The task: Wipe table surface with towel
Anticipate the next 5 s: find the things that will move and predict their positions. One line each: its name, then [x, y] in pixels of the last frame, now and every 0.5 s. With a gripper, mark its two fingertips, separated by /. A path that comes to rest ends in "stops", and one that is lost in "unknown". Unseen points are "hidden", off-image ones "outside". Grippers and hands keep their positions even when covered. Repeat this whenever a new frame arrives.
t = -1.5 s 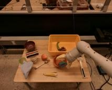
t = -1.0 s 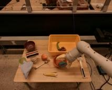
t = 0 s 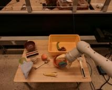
gray towel: [26, 68] [26, 68] [26, 68] [26, 68] [26, 68] [26, 68] [26, 68] [26, 68] [26, 69] [26, 68] [31, 66]
robot's right gripper: [66, 67]/[57, 60] [66, 67]/[57, 60] [66, 65]/[56, 58] [55, 59]/[45, 53] [47, 59]/[36, 54] [47, 59]/[35, 55] [38, 61]/[26, 57] [36, 63]/[24, 60] [34, 65]/[26, 63] [30, 65]/[29, 65] [34, 61]/[33, 61]

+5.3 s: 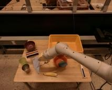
gray towel: [37, 64] [39, 66] [40, 69] [41, 71] [41, 72] [39, 72] [38, 72] [39, 71] [39, 72] [38, 73] [39, 74]
robot's right gripper: [39, 59]/[39, 59] [41, 60]/[40, 60] [38, 64]/[37, 64] [43, 67]/[42, 67] [43, 67]/[42, 67] [41, 68]/[41, 68] [41, 68]/[41, 68] [42, 67]/[41, 67] [41, 66]/[41, 65] [40, 69]/[40, 69] [44, 73]/[43, 72]

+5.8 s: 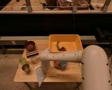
gray towel: [41, 75] [41, 75] [42, 75] [42, 74] [43, 72] [41, 71] [38, 75] [40, 78] [47, 74] [46, 71] [41, 71]
yellow corn cob: [51, 74] [52, 74] [52, 74] [52, 74] [53, 74] [53, 74] [53, 74] [53, 74] [55, 74] [56, 74] [56, 74]
robot's right gripper: [45, 73]/[44, 73] [45, 73]/[44, 73] [45, 73]/[45, 73] [45, 72]/[45, 72] [47, 67]/[47, 66] [43, 65]/[43, 65] [38, 70]/[38, 70] [43, 74]/[43, 74] [51, 70]/[50, 70] [50, 63]/[49, 63] [43, 67]/[42, 66]

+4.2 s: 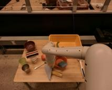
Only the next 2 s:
gray towel: [49, 71] [44, 71] [40, 74] [40, 78] [46, 76]
robot's right gripper: [51, 67]/[51, 66] [48, 64]/[47, 64] [41, 69]/[40, 69] [43, 74]/[42, 74] [51, 70]/[50, 70]

